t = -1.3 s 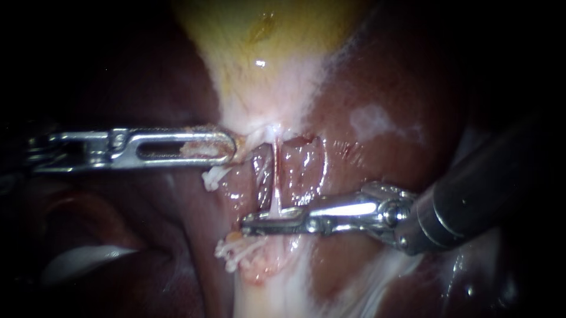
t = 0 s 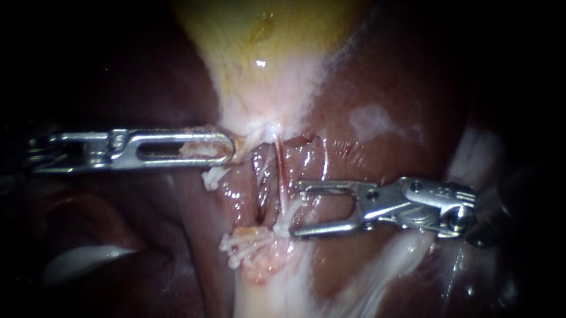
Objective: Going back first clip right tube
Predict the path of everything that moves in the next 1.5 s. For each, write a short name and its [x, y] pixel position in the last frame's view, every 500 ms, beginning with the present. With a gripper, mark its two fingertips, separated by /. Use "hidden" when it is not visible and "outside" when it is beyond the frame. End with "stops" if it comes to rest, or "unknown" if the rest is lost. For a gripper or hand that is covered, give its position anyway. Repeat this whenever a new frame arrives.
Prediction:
left gripper: [234, 149]/[243, 145] [235, 149]/[244, 145] [244, 149]/[252, 145] [256, 148]/[264, 144]
right gripper: [296, 186]/[291, 232] [324, 166]/[322, 219] [338, 156]/[339, 213] [339, 156]/[339, 213]

